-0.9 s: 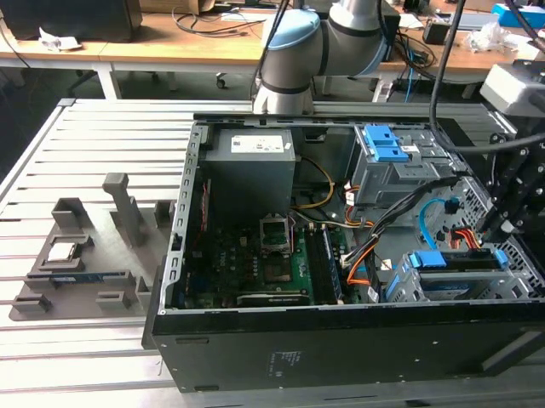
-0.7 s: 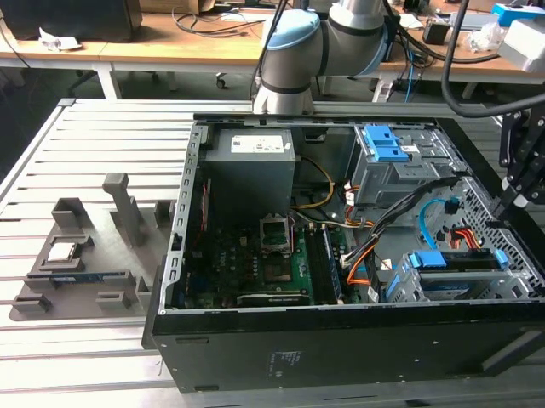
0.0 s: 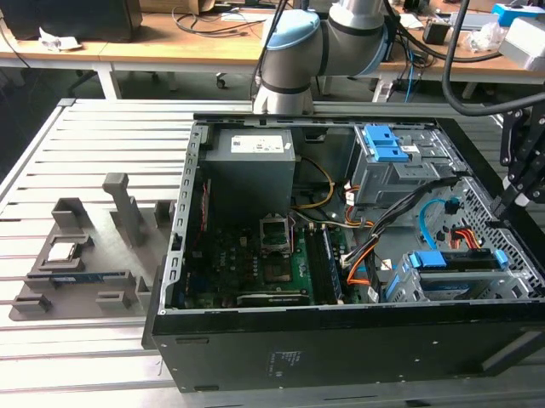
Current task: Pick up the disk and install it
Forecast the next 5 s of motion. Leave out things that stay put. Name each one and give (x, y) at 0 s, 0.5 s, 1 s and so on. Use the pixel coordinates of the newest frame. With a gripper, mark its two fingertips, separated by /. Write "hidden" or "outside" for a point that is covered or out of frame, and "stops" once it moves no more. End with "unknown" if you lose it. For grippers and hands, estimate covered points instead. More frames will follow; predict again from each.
blue SATA cable: (433, 216) (433, 216) (433, 216) (433, 216) (433, 216) (433, 216) (433, 216) (433, 216) (433, 216) (435, 220) (439, 228)
black gripper: (491, 208)/(498, 217) (491, 208)/(498, 217) (491, 207)/(499, 218) (488, 204)/(501, 221) (475, 200)/(487, 219) (458, 197)/(469, 216) (442, 194)/(450, 212) (438, 196)/(447, 213) (440, 201)/(446, 213) (443, 215)/(450, 224) (448, 234)/(456, 244)

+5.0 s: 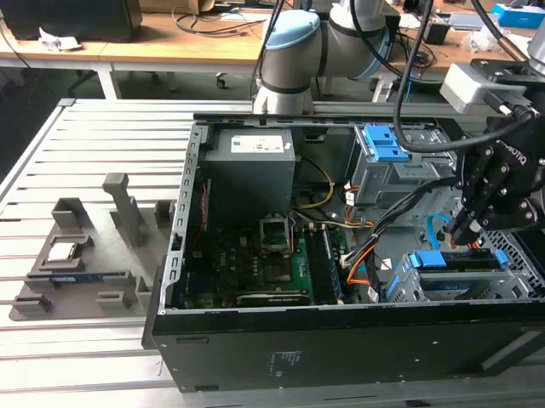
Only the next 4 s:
black gripper: (448, 234)/(456, 244) (449, 236)/(457, 247) (450, 239)/(458, 250) (451, 242)/(459, 253) (453, 245)/(460, 256) (455, 241)/(463, 253) (459, 234)/(467, 245) (462, 227)/(471, 238) (466, 220)/(474, 231)

